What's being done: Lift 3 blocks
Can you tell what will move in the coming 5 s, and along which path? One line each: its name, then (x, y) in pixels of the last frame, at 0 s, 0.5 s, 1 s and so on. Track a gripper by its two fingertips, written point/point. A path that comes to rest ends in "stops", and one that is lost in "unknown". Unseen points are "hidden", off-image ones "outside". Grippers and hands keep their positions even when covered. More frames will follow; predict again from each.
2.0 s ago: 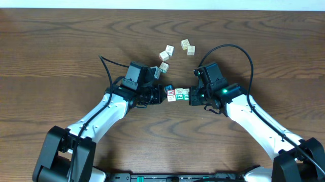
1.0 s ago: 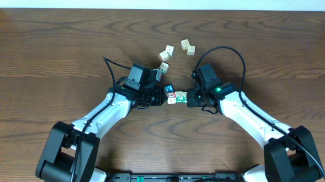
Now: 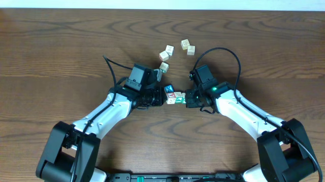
red letter A block: (171, 98) (172, 100) (172, 99) (171, 99) (171, 99) (170, 100) (170, 101) (171, 102) (171, 102) (171, 105) (171, 107)
white block with green letter: (178, 97) (179, 98) (179, 97) (178, 97) (178, 98) (177, 98) (178, 99) (178, 101) (178, 101) (178, 105) (179, 106)
white block with green letter: (186, 98) (187, 98) (186, 97) (186, 97) (185, 98) (184, 98) (185, 99) (185, 101) (185, 101) (186, 106) (186, 107)
robot's left gripper: (167, 98)/(168, 98) (169, 100)/(169, 100) (168, 99)/(169, 99) (166, 98)/(167, 98) (166, 98)/(167, 98) (167, 101)/(167, 101) (167, 101)/(167, 101) (167, 102)/(168, 102) (167, 102)/(168, 102) (167, 106)/(167, 106) (166, 108)/(167, 108)
robot's right gripper: (190, 99)/(190, 99) (191, 98)/(191, 98) (191, 98)/(191, 98) (188, 98)/(188, 98) (188, 98)/(188, 98) (188, 99)/(188, 99) (188, 100)/(188, 100) (190, 102)/(190, 102) (190, 102)/(190, 102) (190, 107)/(190, 107) (191, 109)/(191, 109)

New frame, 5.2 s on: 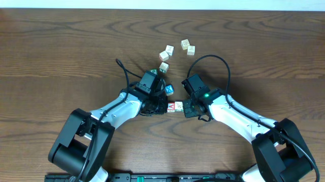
robot's left gripper: (166, 108)/(167, 108) (164, 108)/(166, 108) (163, 108)/(165, 109) (142, 86)/(147, 86) (121, 82)/(130, 82) (111, 82)/(131, 83) (111, 82)/(131, 83) (108, 62)/(130, 65) (91, 56)/(119, 64) (86, 88)/(111, 92) (84, 95)/(108, 97)
robot's right gripper: (191, 109)/(191, 109) (191, 109)/(191, 109) (196, 109)/(198, 109) (198, 93)/(209, 93) (194, 69)/(215, 70) (195, 67)/(219, 68) stops

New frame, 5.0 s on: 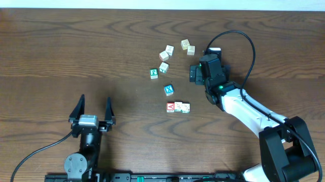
robot's left gripper: (85, 95)/(108, 97) (91, 102)/(112, 104) stops
robot's right gripper: (195, 67)/(219, 68) (195, 67)/(219, 68) (195, 67)/(219, 68) (195, 67)/(219, 68) (197, 66)/(225, 64) (238, 79)/(267, 82) (251, 94)/(278, 97) (243, 100)/(266, 106) (239, 102)/(264, 105) stops

